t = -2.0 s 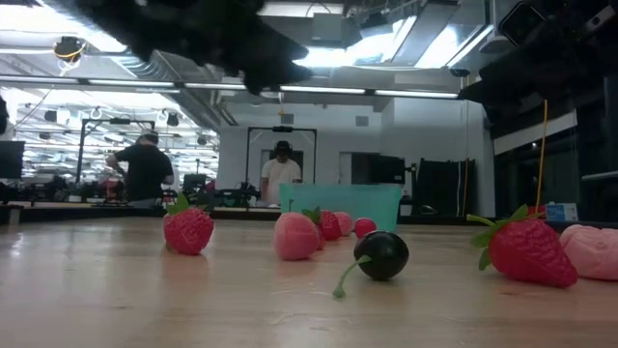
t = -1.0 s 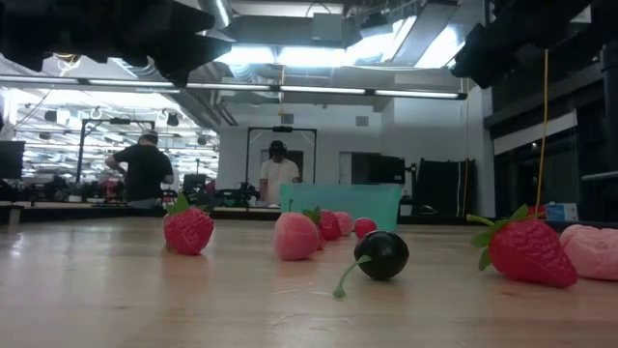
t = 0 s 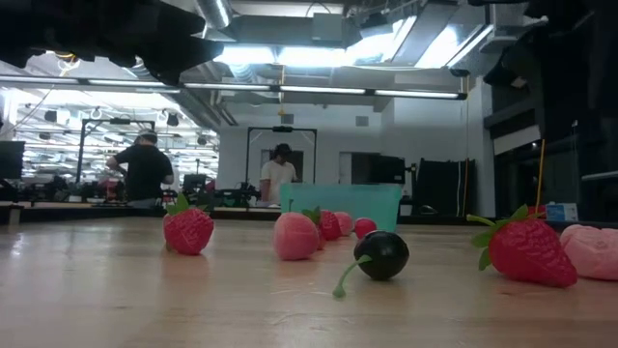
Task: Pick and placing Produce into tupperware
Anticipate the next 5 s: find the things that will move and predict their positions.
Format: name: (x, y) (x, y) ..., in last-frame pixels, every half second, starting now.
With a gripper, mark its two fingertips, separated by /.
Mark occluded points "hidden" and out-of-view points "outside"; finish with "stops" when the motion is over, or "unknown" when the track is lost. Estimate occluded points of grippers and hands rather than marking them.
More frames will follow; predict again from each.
pink toy peach: (595, 252) (595, 252) (599, 254) (596, 254) (592, 254) (561, 210) (503, 128) (466, 87) (463, 50) (451, 57) (420, 89)
robot's left gripper: (222, 50)/(204, 28) (222, 53)/(203, 32) (221, 54)/(203, 33) (221, 56)/(203, 36) (221, 58)/(202, 38) (221, 58)/(203, 37) (220, 58)/(202, 36) (220, 58)/(202, 37) (220, 57)/(202, 36) (234, 81)/(228, 64) (257, 91)/(256, 77)
robot's right gripper: (612, 117)/(557, 141) outside/(588, 233) outside/(584, 249) outside/(587, 278) outside/(596, 281) (595, 242)/(570, 241) (489, 135)/(478, 138) (445, 103)/(441, 110) (454, 34)/(446, 45) (432, 59)/(429, 67) (407, 92)/(407, 97)

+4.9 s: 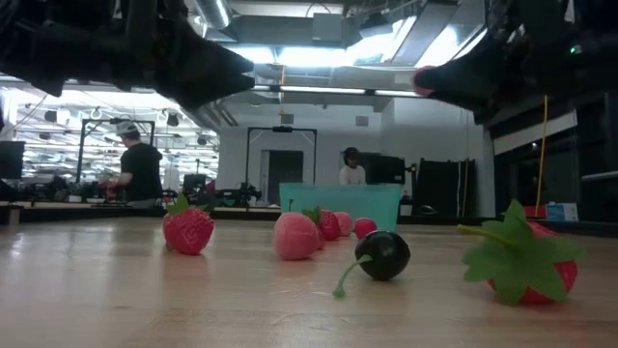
pink toy peach: (430, 82) (381, 114) (349, 139) (346, 155) (358, 174) hidden hidden hidden hidden hidden hidden
robot's left gripper: (255, 83)/(253, 69) (258, 90)/(257, 77) (258, 90)/(257, 77) (258, 91)/(257, 78) (258, 91)/(257, 78) (258, 91)/(257, 78) (258, 91)/(256, 78) (258, 92)/(256, 79) (258, 93)/(256, 81) (253, 83)/(247, 68) (244, 63)/(234, 43)
robot's right gripper: (413, 82)/(413, 88) (366, 112)/(367, 116) (335, 147)/(338, 149) (336, 161)/(340, 162) (354, 179)/(357, 181) (355, 202)/(358, 204) (346, 194)/(351, 197) (326, 168)/(333, 175) (327, 138)/(333, 149) (362, 88)/(361, 102) (420, 60)/(406, 84)

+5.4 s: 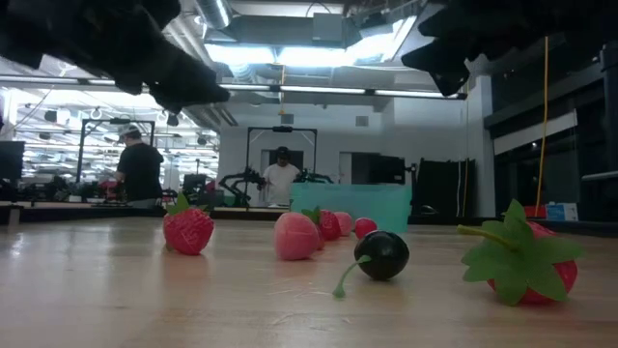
pink toy peach: hidden hidden hidden hidden hidden hidden hidden hidden (188, 176) (207, 104) (215, 70)
robot's left gripper: (228, 98)/(214, 82) (208, 120)/(189, 112) (186, 171)/(161, 165) (177, 206)/(151, 207) (189, 216)/(168, 221) (197, 214)/(177, 218) (193, 236)/(173, 244) (183, 238)/(175, 241) (186, 186)/(179, 186) (218, 108)/(214, 105) (227, 75)/(224, 70)
robot's right gripper: (421, 29)/(403, 59) (423, 32)/(405, 61) (427, 42)/(409, 69) (431, 50)/(412, 77) (433, 49)/(414, 76) (447, 39)/(423, 69) (447, 39)/(423, 69) (447, 40)/(423, 69) (449, 45)/(425, 74) (451, 50)/(426, 77) (455, 59)/(430, 85)

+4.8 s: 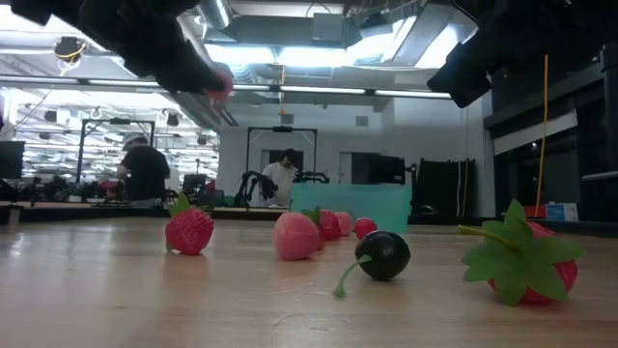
pink toy peach: (216, 85) (207, 50) (201, 43) (223, 71) (261, 97) (294, 121) (321, 145) (327, 164) hidden hidden hidden
robot's left gripper: (226, 93)/(224, 89) (221, 45)/(216, 38) (216, 46)/(211, 38) (225, 74)/(224, 69) (266, 98)/(267, 94) (319, 143)/(322, 141) (322, 145)/(325, 144) (332, 170)/(336, 170) (317, 182)/(320, 182) (314, 182)/(320, 183) (328, 169)/(332, 167)
robot's right gripper: (455, 59)/(430, 85) (455, 57)/(429, 83) (453, 54)/(428, 81) (452, 53)/(427, 80) (452, 54)/(427, 79) (452, 54)/(427, 80) (452, 54)/(427, 80) (450, 61)/(426, 87) (442, 94)/(418, 116) (438, 87)/(415, 110) (437, 85)/(413, 107)

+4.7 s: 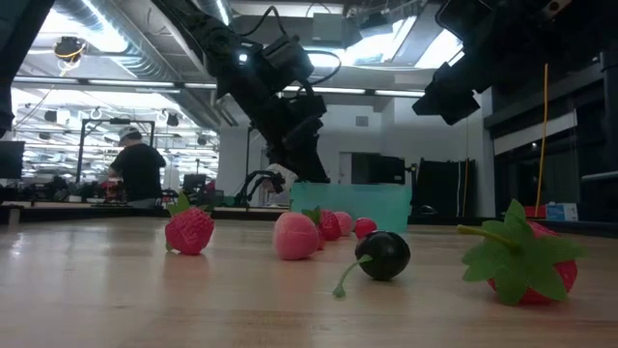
robot's left gripper: (318, 182)/(324, 182) (330, 134)/(333, 129) (283, 54)/(278, 42) (241, 48)/(229, 35) (235, 30)/(224, 20) (210, 44)/(204, 38) (186, 38)/(181, 34) (182, 41)/(180, 39) stops
robot's right gripper: (438, 87)/(415, 110) (437, 67)/(412, 89) (447, 38)/(421, 65) (441, 25)/(417, 56) outside/(446, 36) (492, 19)/(458, 60) (507, 82)/(467, 110) (544, 104)/(483, 137) (593, 164)/(511, 181) (575, 218)/(494, 221) (579, 242)/(498, 237)

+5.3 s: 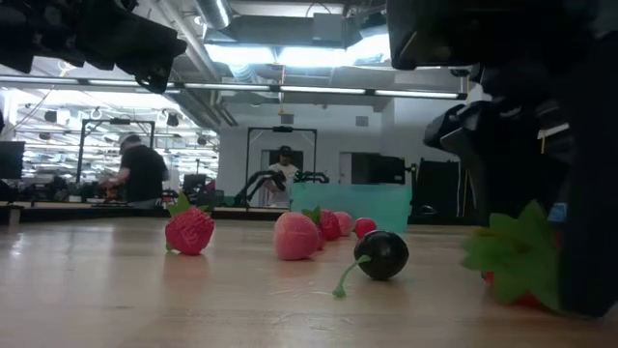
red toy strawberry: (521, 260) (509, 258) (495, 253) (420, 149) (378, 67) (383, 43) (394, 45) (408, 63) (412, 82) (408, 103) (388, 120)
robot's left gripper: (185, 46)/(176, 39) (183, 51)/(176, 45) (181, 51)/(177, 48) (179, 50)/(179, 50) (181, 51)/(177, 49) (182, 53)/(175, 47) (183, 56)/(174, 47) (184, 54)/(174, 45) (181, 54)/(176, 50) stops
robot's right gripper: (584, 322)/(499, 291) (550, 318)/(501, 298) (535, 309)/(492, 293) (417, 164)/(403, 167) (352, 40)/(348, 58) (362, 41)/(358, 62) (395, 41)/(385, 60) (431, 48)/(417, 65) (398, 78)/(396, 89) (398, 99)/(404, 106) (363, 122)/(369, 127)

